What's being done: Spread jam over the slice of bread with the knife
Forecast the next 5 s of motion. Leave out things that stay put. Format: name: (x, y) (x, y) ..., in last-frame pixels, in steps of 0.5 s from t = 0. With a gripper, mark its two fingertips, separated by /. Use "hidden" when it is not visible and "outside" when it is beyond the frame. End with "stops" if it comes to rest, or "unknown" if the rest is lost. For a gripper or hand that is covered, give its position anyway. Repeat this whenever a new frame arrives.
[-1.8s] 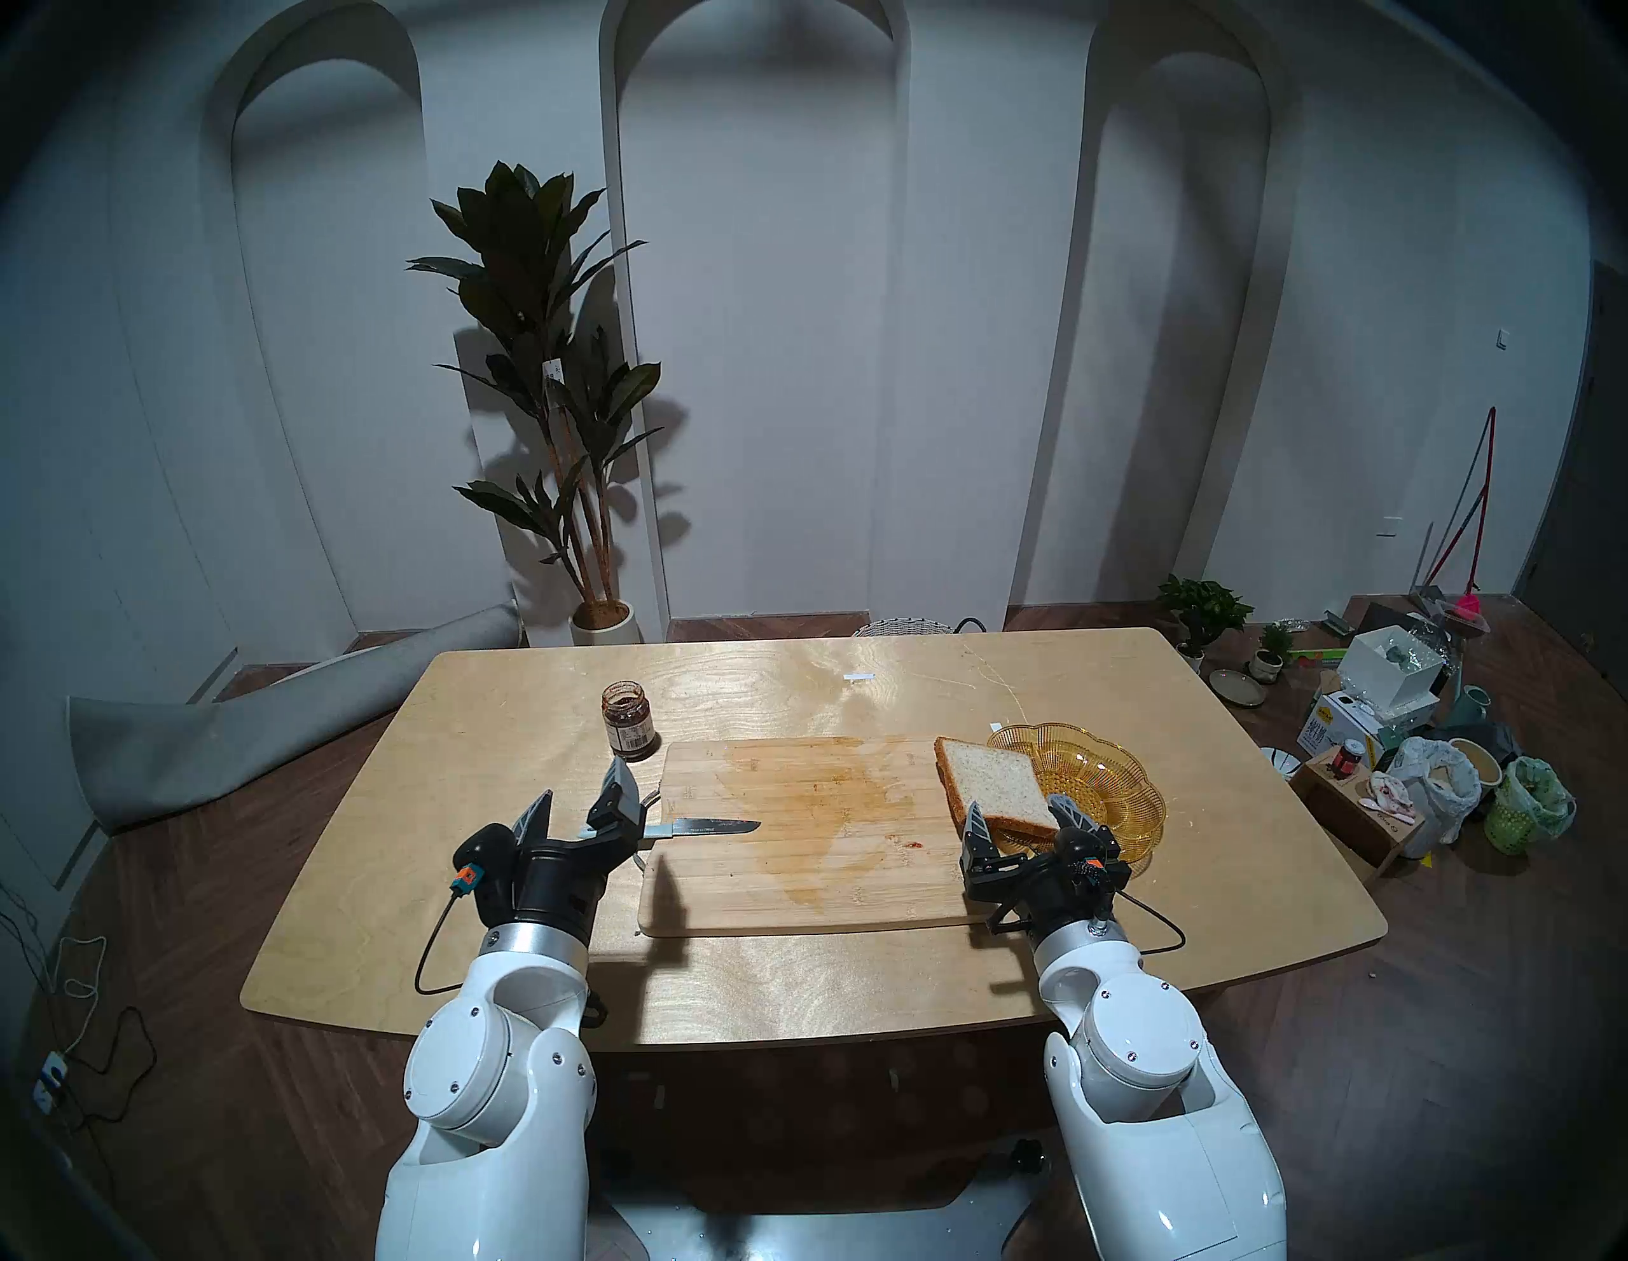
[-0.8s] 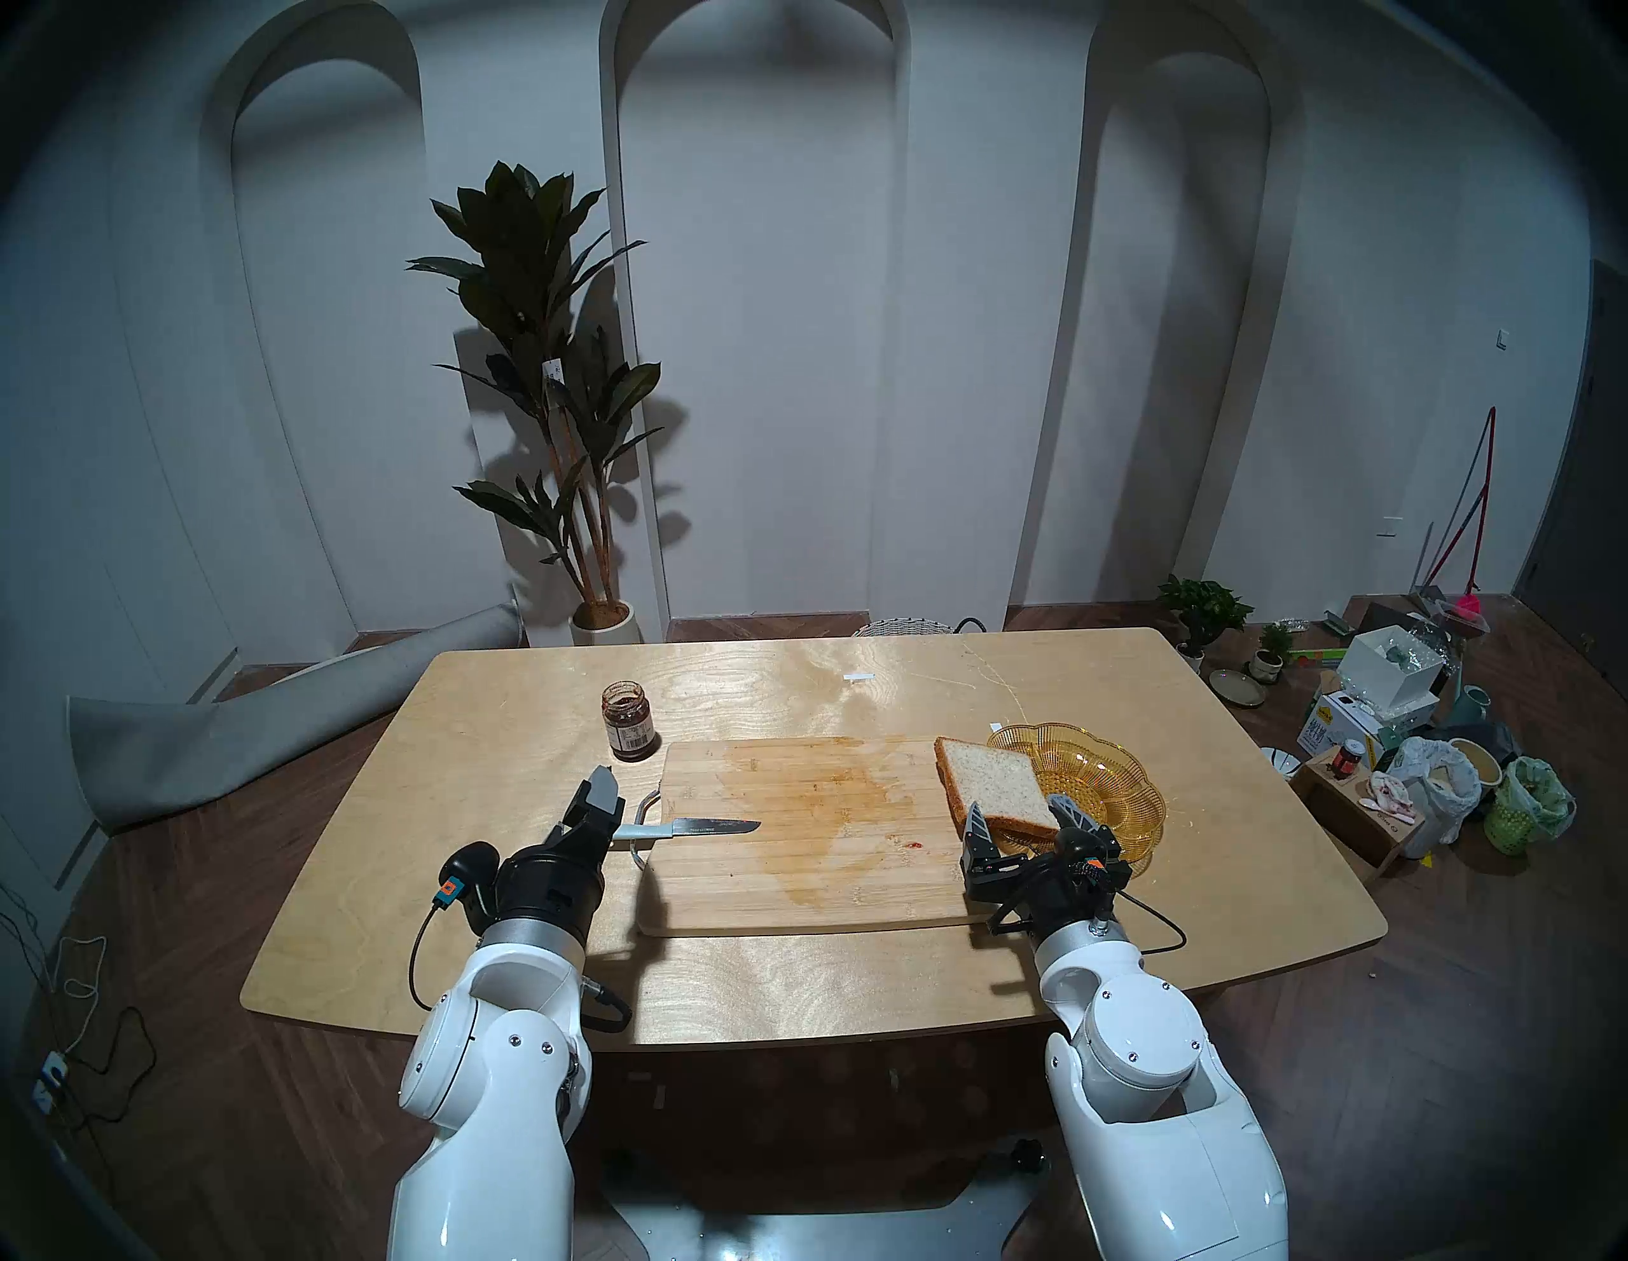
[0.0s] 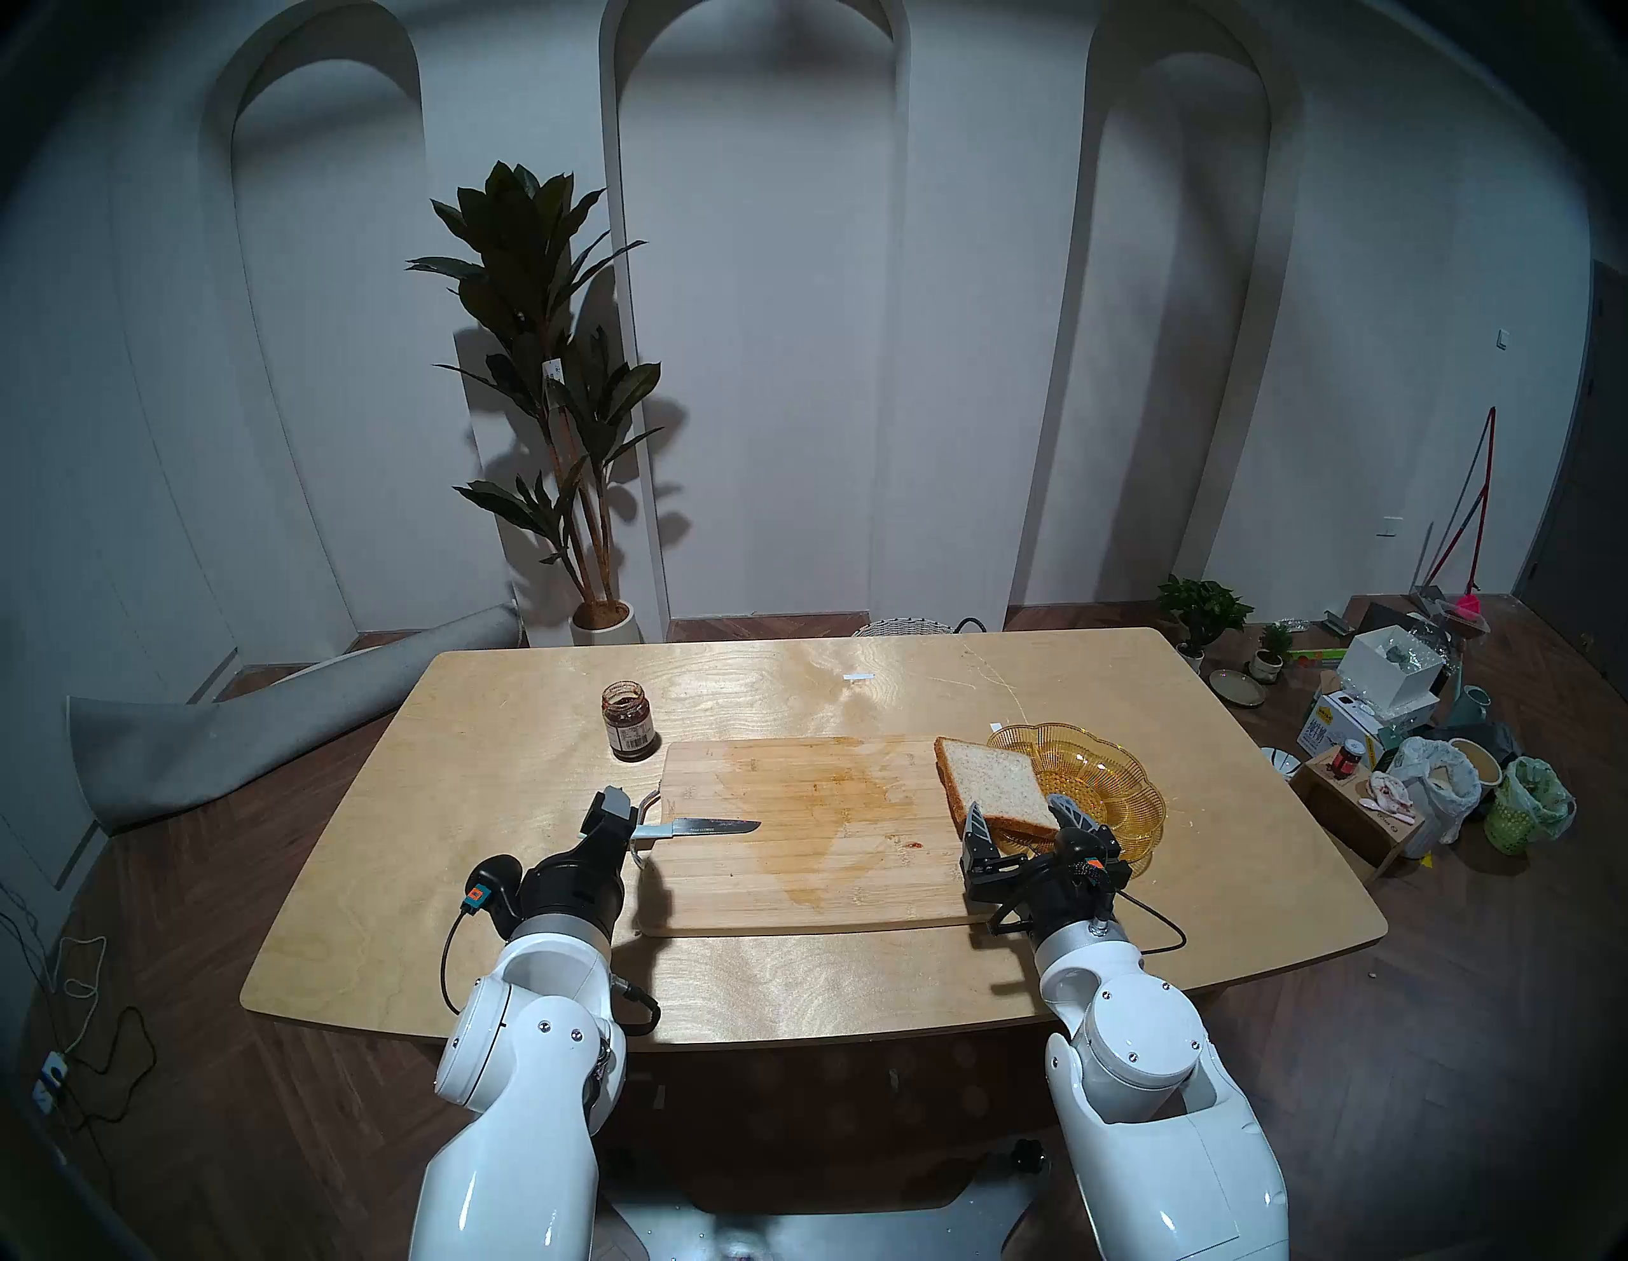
knife with light blue handle: (672, 829) (672, 829) (672, 829) (672, 829) (672, 828) (672, 826) (673, 821) (677, 816) (682, 811) (672, 816) (650, 789)
robot's left gripper: (575, 849)/(610, 789) (588, 848)/(623, 787) (588, 849)/(626, 789) (589, 851)/(616, 789) (605, 843)/(619, 781) (615, 830)/(626, 769) (623, 819)/(634, 761) (627, 818)/(639, 767) (632, 814)/(645, 769) (641, 794)/(641, 793) (600, 787)/(600, 785)

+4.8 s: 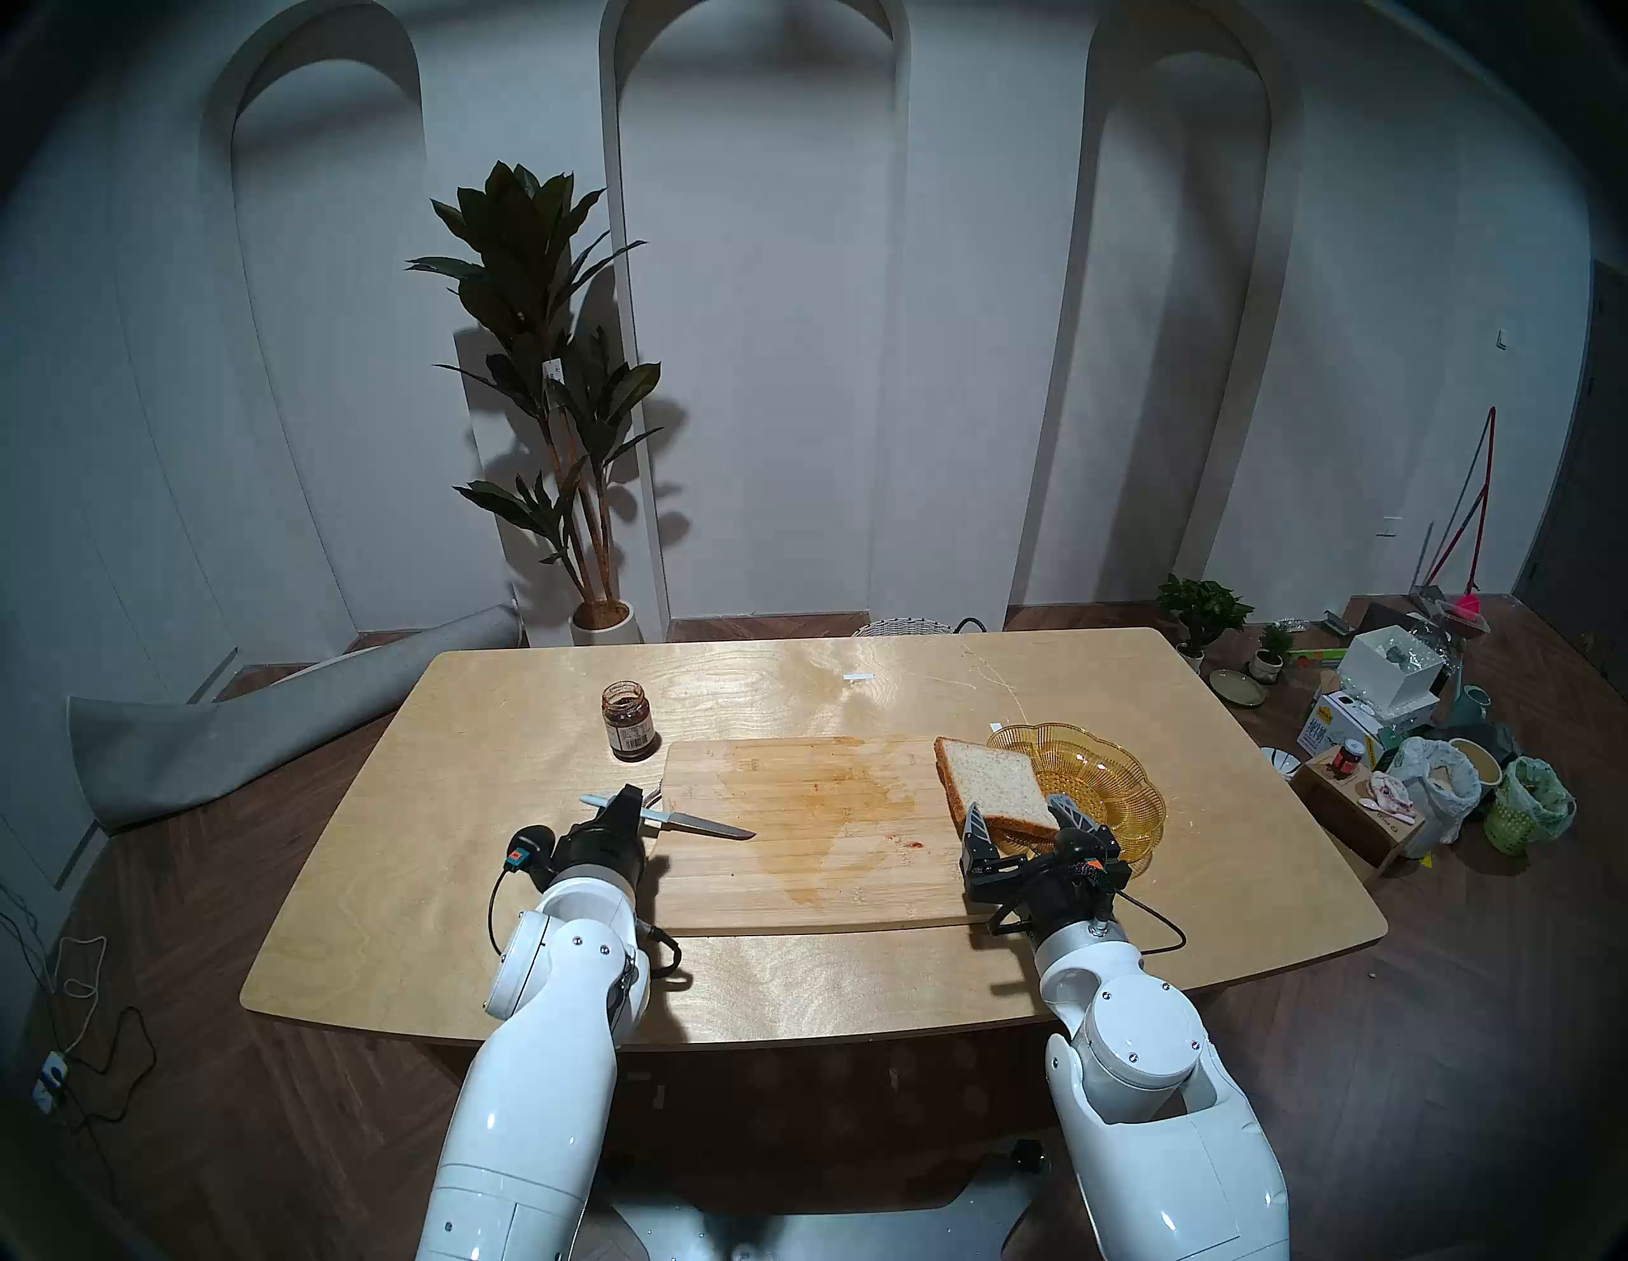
knife with light blue handle: (667, 819) (626, 744) (594, 677) (579, 637) (579, 625) (571, 621) (567, 626) (576, 633) stops
robot's left gripper: (616, 804)/(617, 802) (582, 724)/(582, 722) (550, 633)/(552, 632) (563, 599)/(565, 598) (577, 577)/(580, 576) (559, 561)/(561, 561) (558, 571)/(561, 570) (576, 579)/(578, 578) (568, 590)/(570, 590) stops
robot's right gripper: (1049, 799)/(975, 802) (1049, 800)/(975, 803) (1049, 801)/(975, 804) (1050, 798)/(976, 801) (1087, 797)/(1014, 802) (1139, 810)/(1070, 816) (1156, 805)/(1089, 811) (1167, 804)/(1100, 808) (1173, 807)/(1106, 809) stops

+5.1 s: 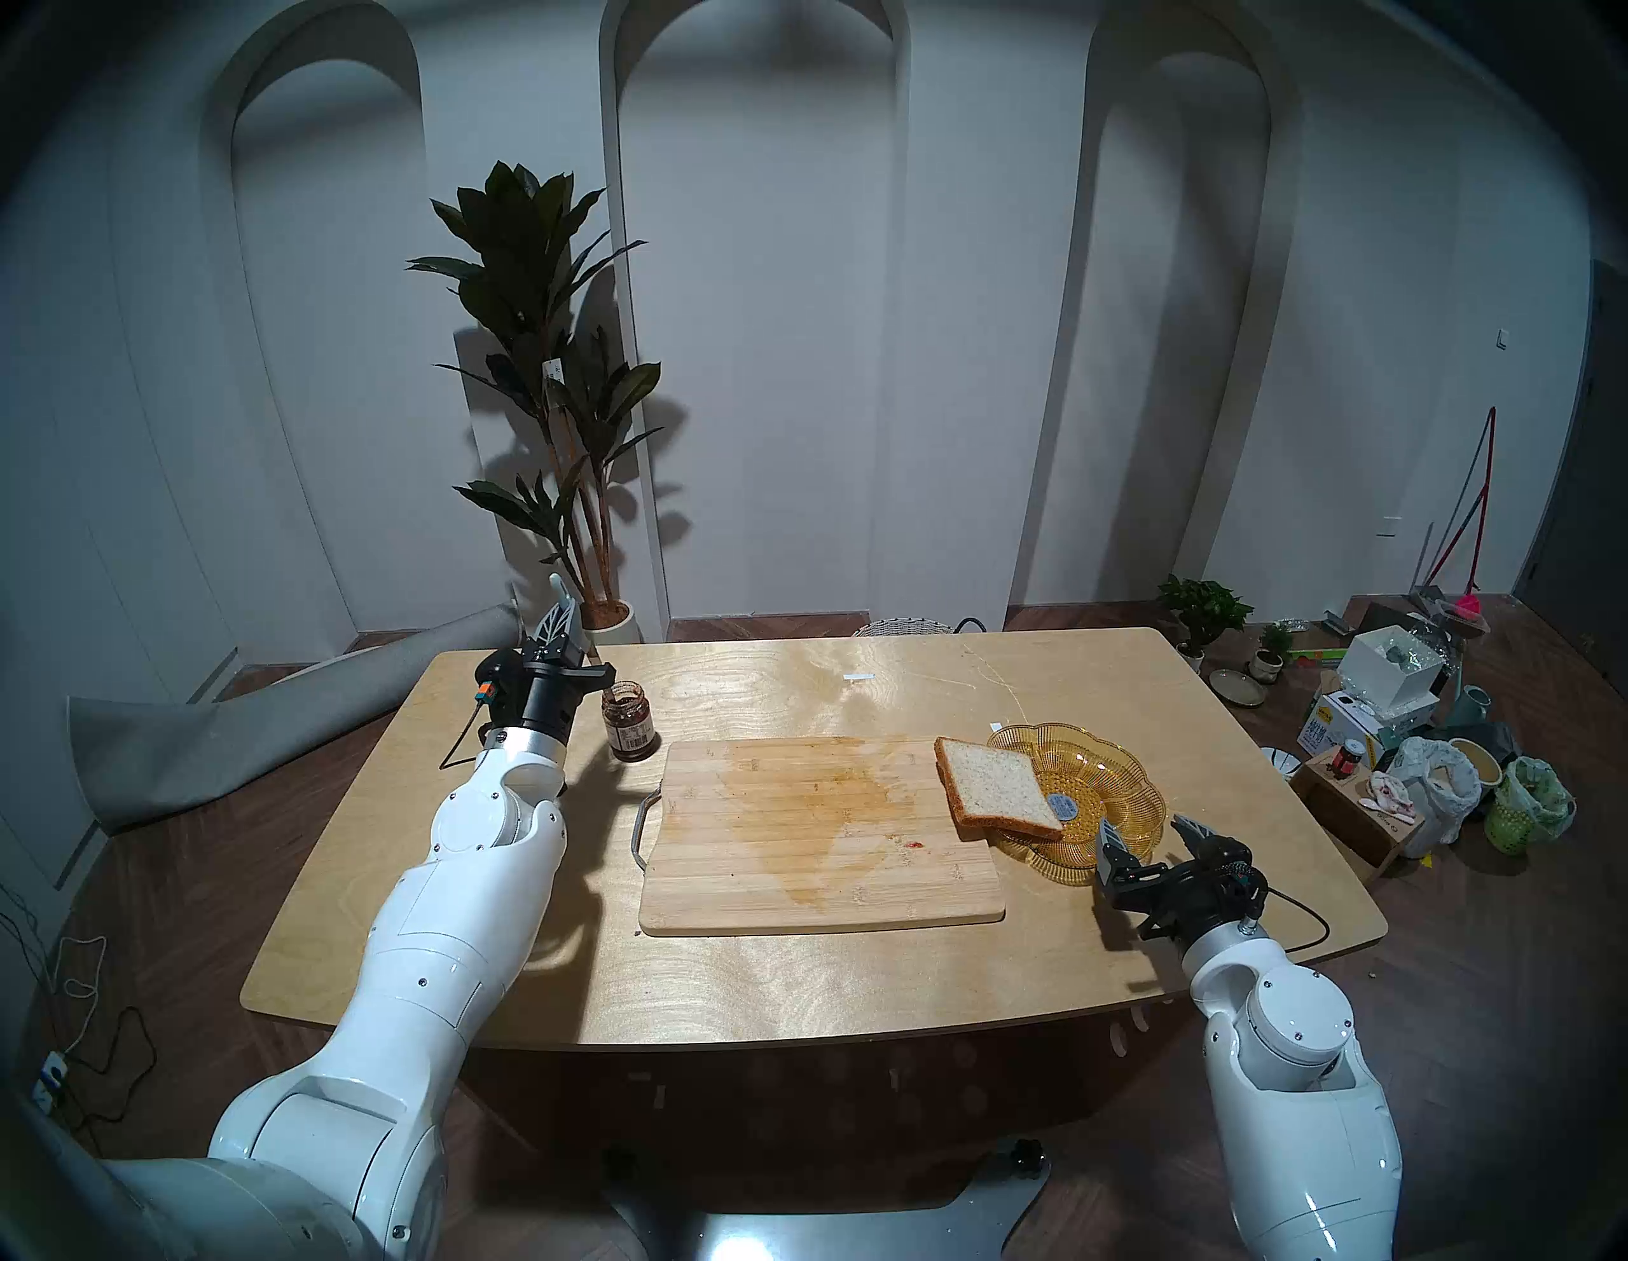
knife with light blue handle: (580, 646) (582, 648) (594, 656) (604, 662) (614, 666) (627, 670) (632, 673) stops
robot's left gripper: (565, 598)/(567, 598) (562, 600)/(564, 599) (582, 608)/(583, 607) (592, 612)/(594, 612) (610, 615)/(611, 615) (636, 629)/(638, 629) (650, 639)/(651, 639) stops
robot's right gripper: (1172, 815)/(1103, 817) (1159, 803)/(1089, 805) (1163, 795)/(1093, 796) (1161, 790)/(1091, 791) (1150, 794)/(1078, 795) (1155, 793)/(1083, 793) (1156, 792)/(1083, 792) (1144, 789)/(1069, 790) (1122, 780)/(1047, 782) (1118, 774)/(1040, 776) (1107, 772)/(1028, 774)

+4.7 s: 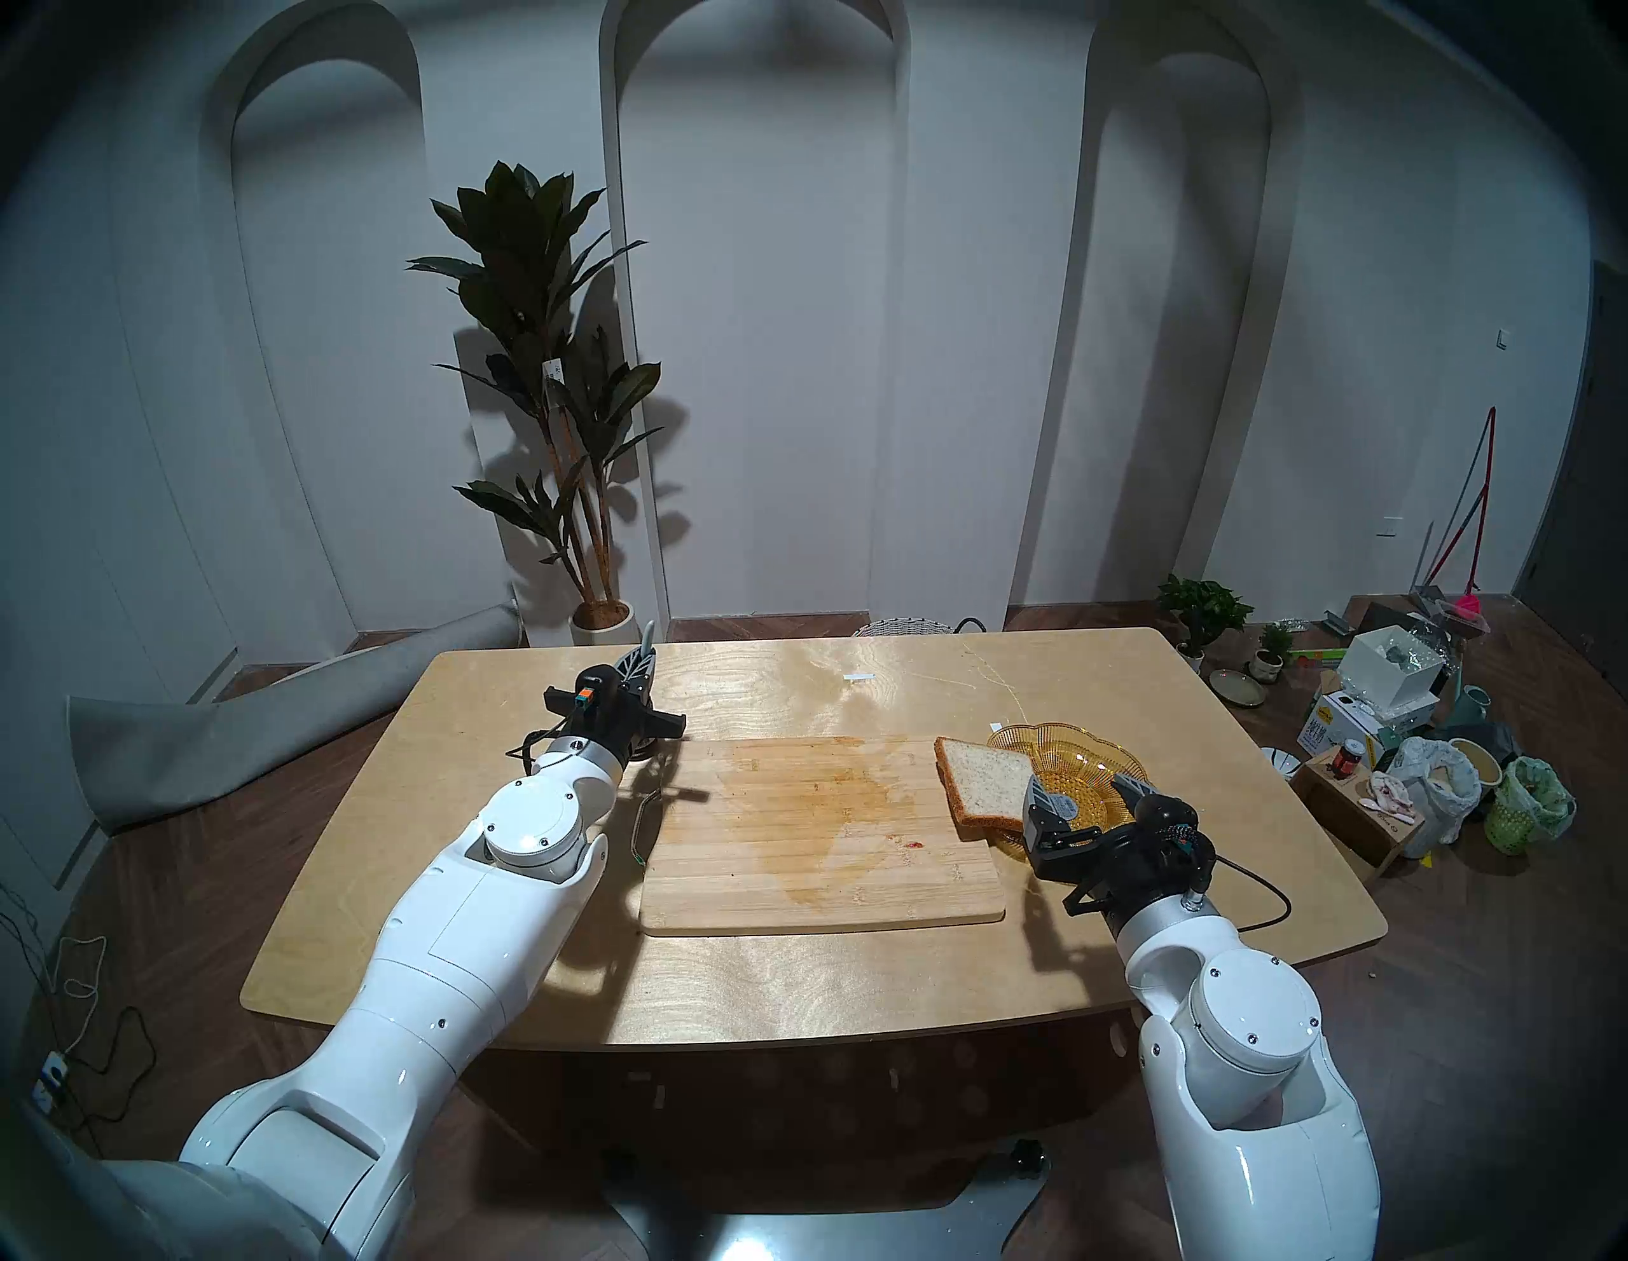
robot's right gripper: (1115, 774)/(1036, 776) (1102, 770)/(1023, 772) (1099, 769)/(1020, 770) (1102, 768)/(1023, 768) (1098, 770)/(1020, 770) (1095, 776)/(1018, 776) (1096, 781)/(1021, 781) (1092, 783)/(1017, 783) stops

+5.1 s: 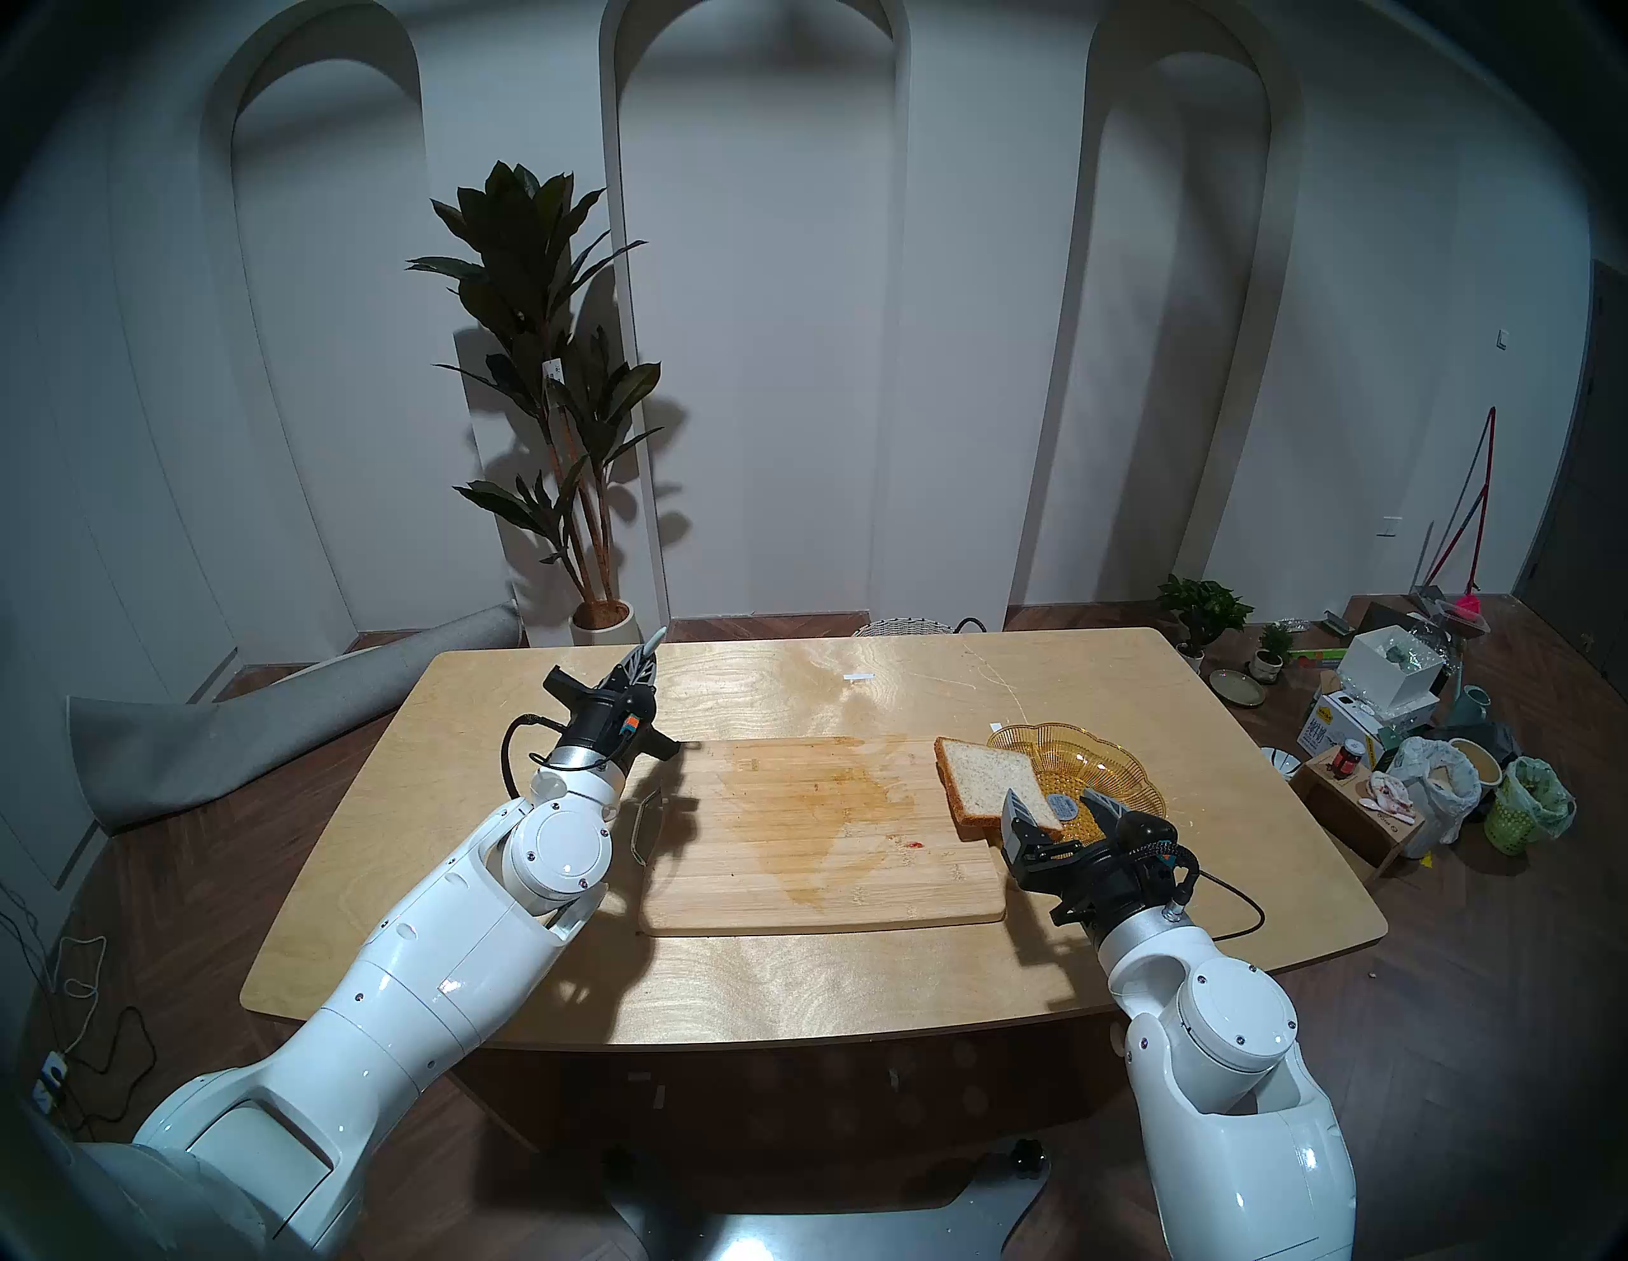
knife with light blue handle: (631, 684) (641, 686) (648, 679) (655, 671) (661, 661) (667, 652) (703, 641) (759, 629) (815, 617) (846, 597) (854, 586)
robot's left gripper: (646, 644)/(647, 645) (658, 645)/(660, 646) (671, 639)/(673, 640) (684, 633)/(685, 634) (684, 631)/(686, 632) (694, 619)/(695, 621) (723, 596)/(725, 598) (790, 589)/(792, 591) (864, 591)/(866, 593) (866, 535)/(869, 536) (873, 532)/(876, 532)
robot's right gripper: (1083, 790)/(1011, 789) (1087, 791)/(1016, 790) (1098, 791)/(1030, 789) (1103, 791)/(1037, 790) (1095, 794)/(1031, 792) (1094, 792)/(1030, 790) (1089, 794)/(1026, 792) (1102, 816)/(1041, 815) (1118, 789)/(1056, 790) (1186, 728)/(1117, 730) (1238, 758)/(1162, 754)

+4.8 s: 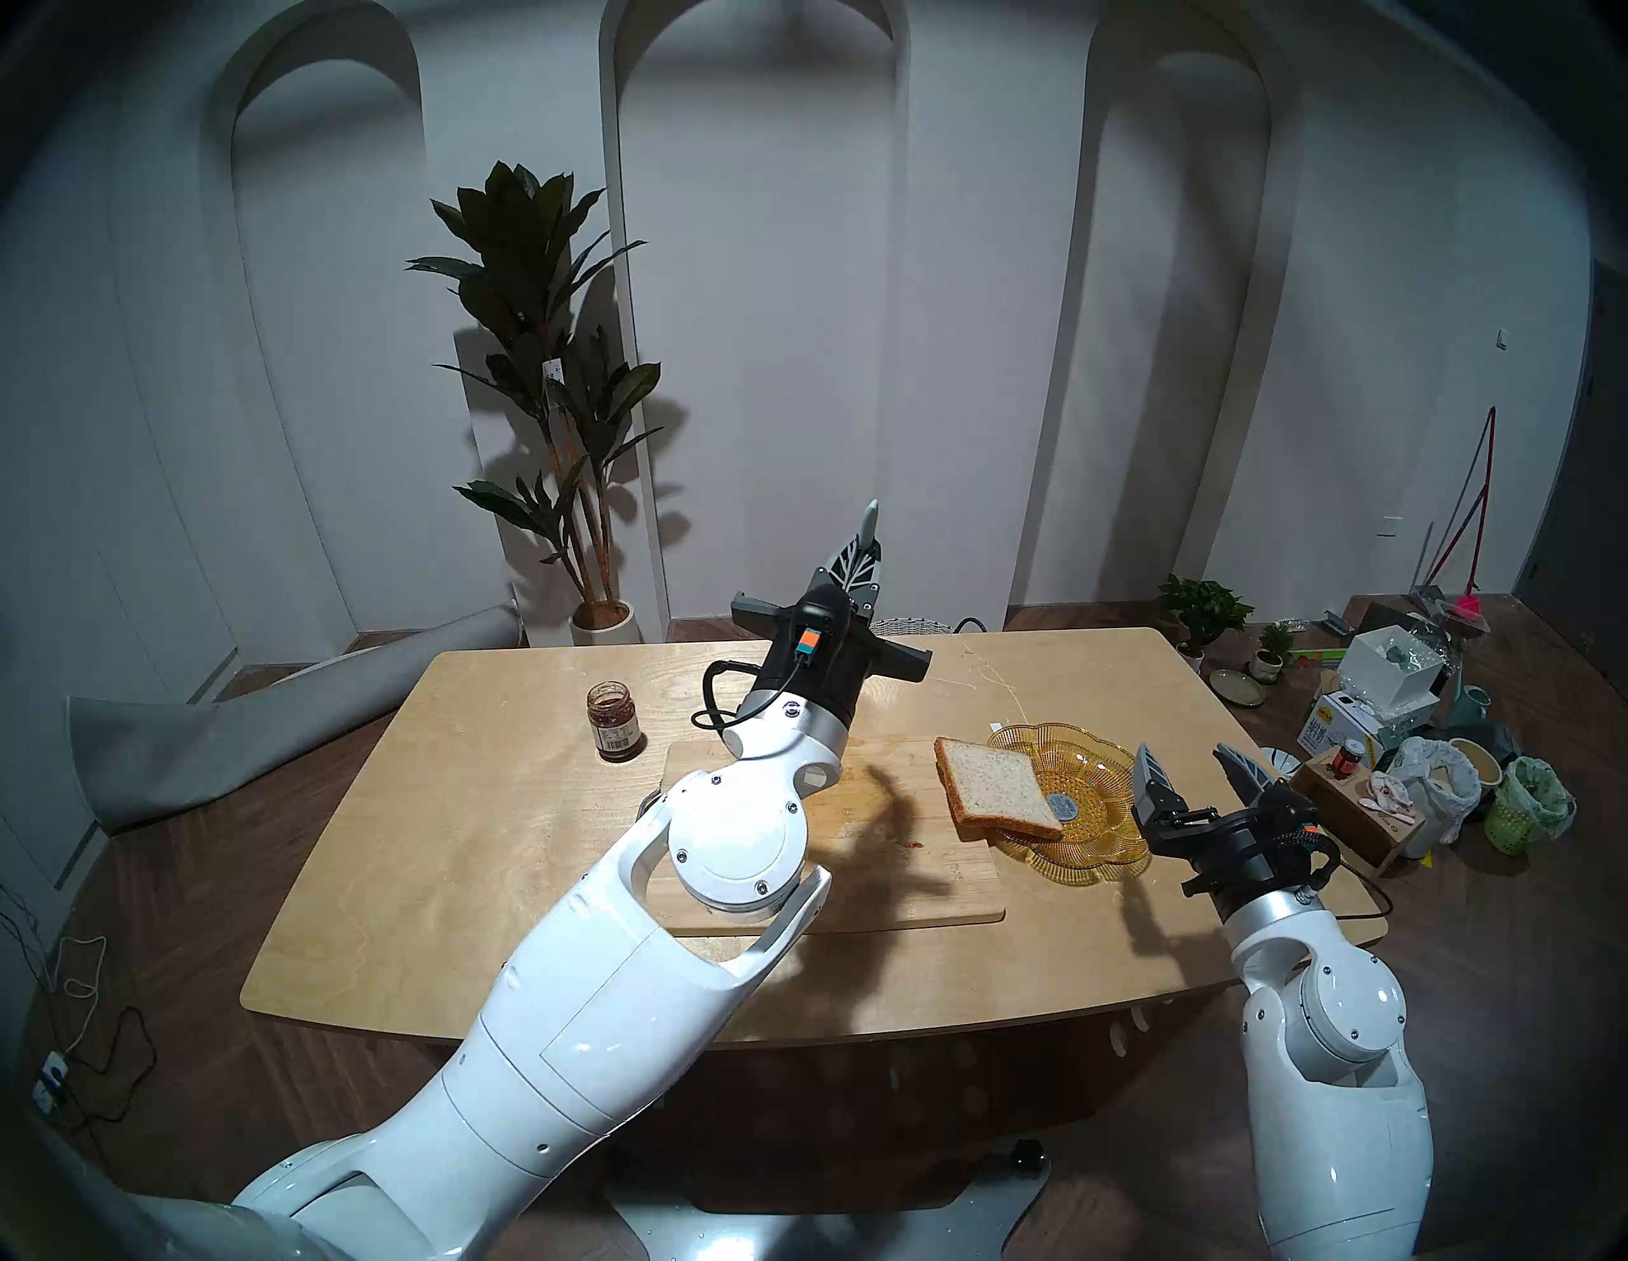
knife with light blue handle: (855, 582) (853, 591) (865, 614) (879, 624) (890, 631) (893, 634) (881, 627) (882, 632) (889, 635) (903, 654) (916, 691)
robot's left gripper: (867, 532)/(869, 533) (854, 537)/(856, 537) (851, 580)/(853, 579) (855, 590)/(857, 589) (881, 603)/(883, 602) (875, 599)/(876, 598) (856, 596)/(857, 595) (856, 602)/(857, 601) (864, 606)/(866, 605) (870, 618)/(872, 617) (899, 661)/(901, 660)
robot's right gripper: (1219, 745)/(1145, 744) (1262, 764)/(1183, 757) (1201, 775)/(1125, 771) (1182, 814)/(1119, 794) (1192, 845)/(1145, 815) (1185, 837)/(1149, 806) (1164, 817)/(1129, 787) (1158, 811)/(1121, 783) (1141, 819)/(1123, 806) (1135, 816)/(1128, 811) (1116, 810)/(1113, 809)

